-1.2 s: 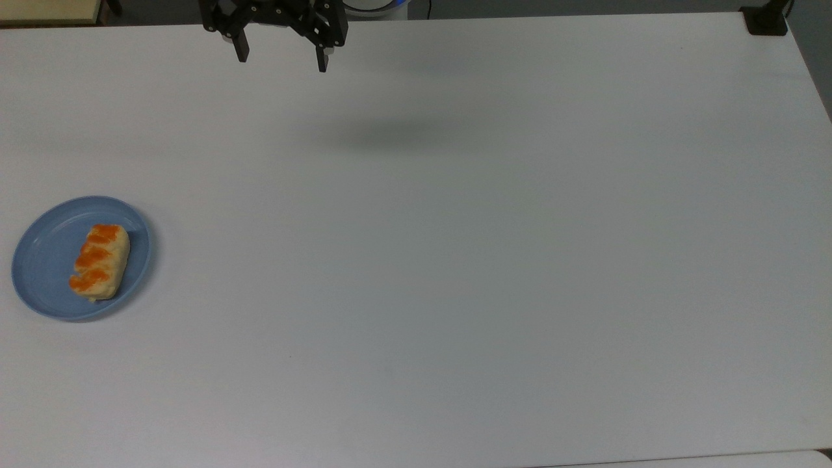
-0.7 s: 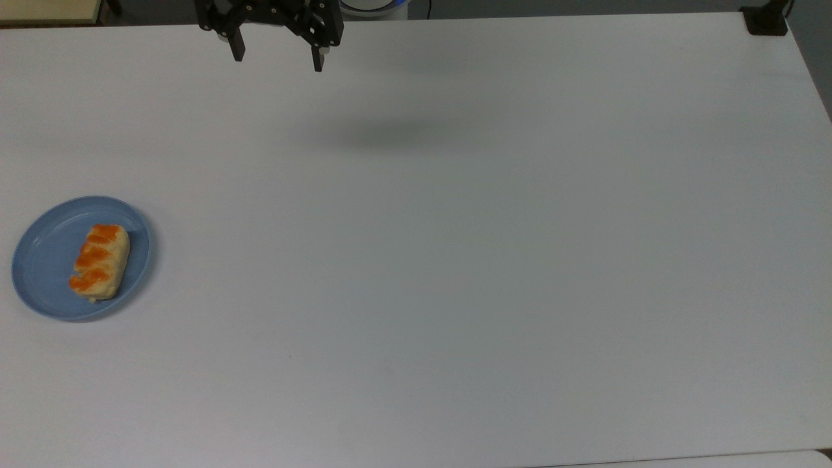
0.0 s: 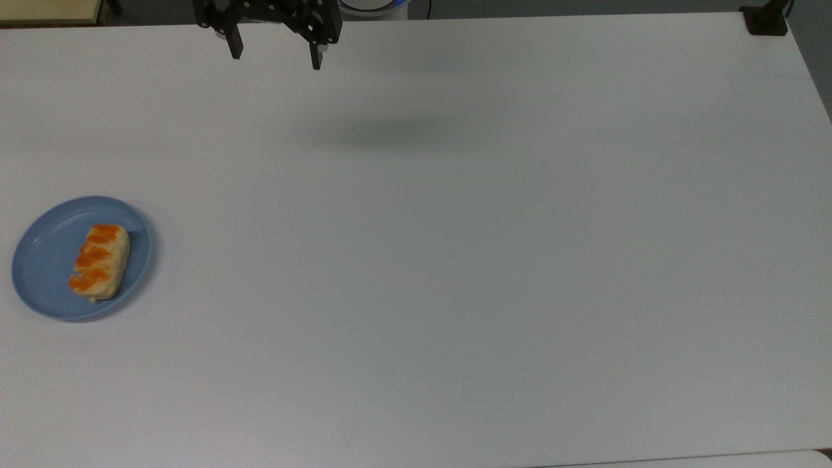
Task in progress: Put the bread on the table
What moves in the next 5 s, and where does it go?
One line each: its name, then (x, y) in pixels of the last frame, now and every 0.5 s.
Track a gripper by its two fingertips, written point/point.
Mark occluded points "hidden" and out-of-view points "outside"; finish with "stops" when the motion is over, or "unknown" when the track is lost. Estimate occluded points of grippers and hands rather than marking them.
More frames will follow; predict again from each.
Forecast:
bread roll with orange top: (100, 263) (100, 263) (100, 263) (100, 263) (100, 263) (100, 263) (100, 263) (98, 263) (88, 247) (62, 168) (85, 127)
gripper: (240, 55)/(312, 65) (239, 56)/(311, 64) (239, 57)/(312, 64) (211, 62)/(282, 70) (103, 125)/(170, 145) (72, 198)/(131, 219) (71, 218)/(124, 239) (88, 235)/(117, 247) (89, 237)/(96, 240) (57, 149)/(64, 151) (76, 107)/(84, 108)

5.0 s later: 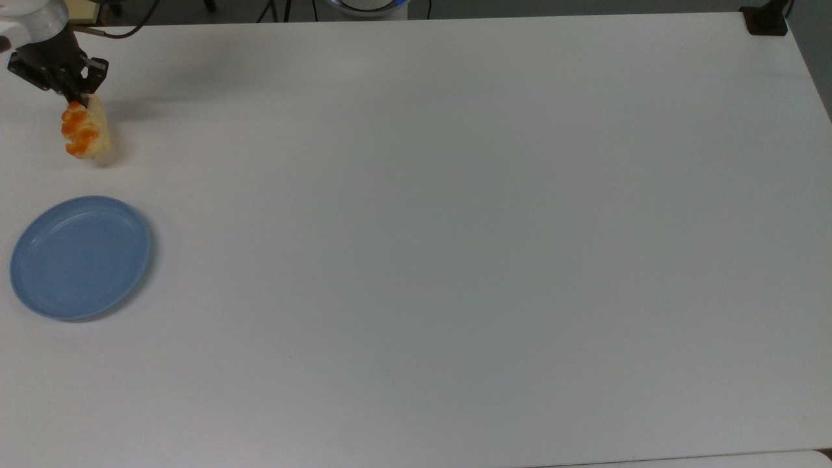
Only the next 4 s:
gripper: (76, 107)/(84, 107) (76, 110)/(87, 110) (56, 107)/(106, 109) (53, 66)/(109, 69) (99, 31)/(152, 42) (191, 34)/(251, 46) (218, 45)/(287, 51) (247, 43)/(320, 44) (237, 19)/(309, 27)

